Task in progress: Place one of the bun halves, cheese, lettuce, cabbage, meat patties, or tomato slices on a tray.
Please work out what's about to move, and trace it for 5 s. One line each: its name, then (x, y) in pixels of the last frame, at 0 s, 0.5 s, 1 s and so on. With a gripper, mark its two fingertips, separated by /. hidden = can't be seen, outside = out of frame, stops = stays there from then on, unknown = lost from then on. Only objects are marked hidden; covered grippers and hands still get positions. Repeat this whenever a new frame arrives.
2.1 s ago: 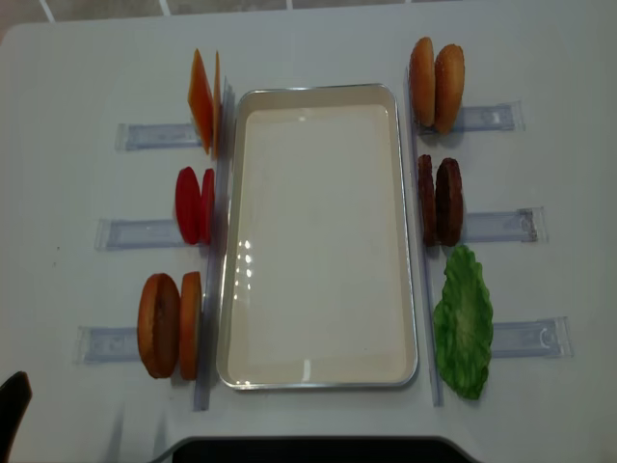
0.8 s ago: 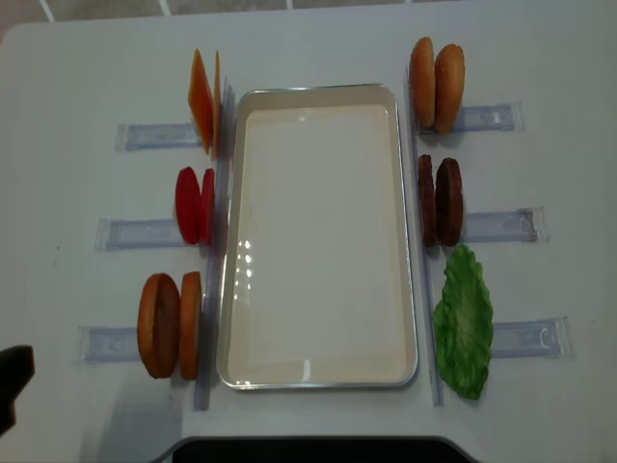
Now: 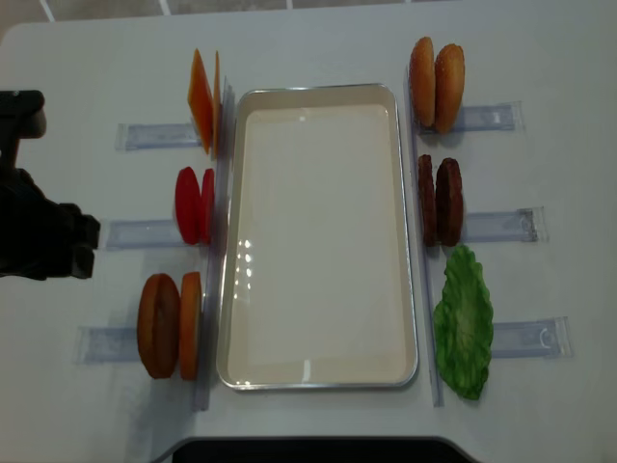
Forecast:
flat bun half with pale cut face: (191, 325) (191, 325) (191, 325) (191, 325) (191, 325) (191, 326) (189, 330) (186, 337) (210, 286) (242, 244) (275, 258)
black robot gripper: (92, 264)/(46, 272) (153, 288)/(113, 295) (192, 301)/(153, 306) (208, 306)/(168, 308) (209, 314)/(172, 314) (212, 318)/(179, 318) (204, 319)/(186, 319) (196, 329)/(180, 326) (217, 278)/(198, 272) (244, 238)/(227, 233) (272, 248)/(258, 252)

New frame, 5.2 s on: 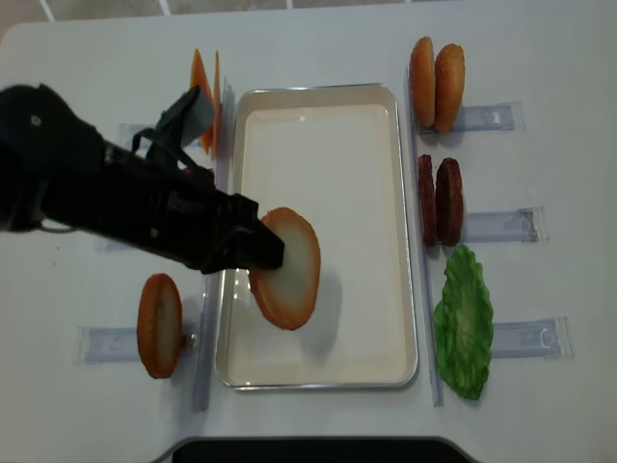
flat bun half with pale cut face: (285, 268) (295, 243) (304, 238) (313, 243) (319, 249) (319, 258) (317, 262) (314, 266) (310, 271) stops
black robot gripper: (281, 257)/(267, 264) (290, 232)/(276, 240) (300, 228)/(286, 235) (309, 233)/(295, 241) (315, 239)/(301, 247) (316, 248)/(303, 255) (319, 253)/(296, 265) (321, 257)/(289, 275) (304, 251)/(271, 263) (257, 228)/(220, 226) (193, 186)/(151, 177)

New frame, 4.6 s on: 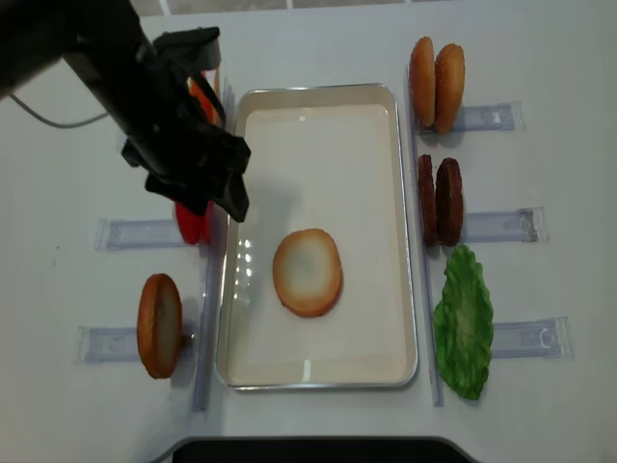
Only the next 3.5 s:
black robot gripper: (240, 220)/(202, 213) (171, 175)/(128, 168) (91, 165)/(49, 168) (52, 263)/(18, 278) (35, 303)/(11, 323) (18, 343)/(4, 368) (7, 367)/(0, 395) (7, 367)/(0, 395)

